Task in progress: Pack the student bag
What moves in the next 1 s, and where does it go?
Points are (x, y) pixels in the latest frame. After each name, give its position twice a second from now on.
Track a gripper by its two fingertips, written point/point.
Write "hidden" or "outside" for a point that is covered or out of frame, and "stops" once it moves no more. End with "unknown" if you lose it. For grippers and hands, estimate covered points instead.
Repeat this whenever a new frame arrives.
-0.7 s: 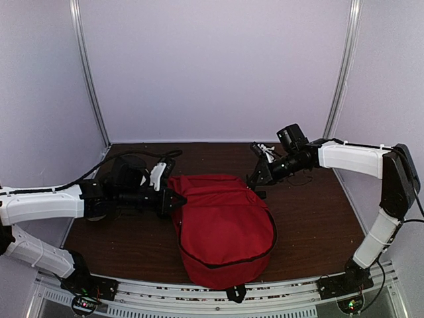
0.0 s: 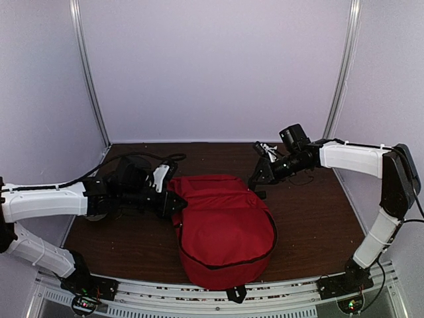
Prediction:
red backpack: (223, 229) (209, 228) (209, 228)
robot's left gripper: (180, 202)/(186, 204) (150, 206)/(159, 206) (145, 204)/(155, 204)
robot's right gripper: (250, 182)/(252, 182) (265, 160)/(269, 160) (283, 147)/(289, 145)

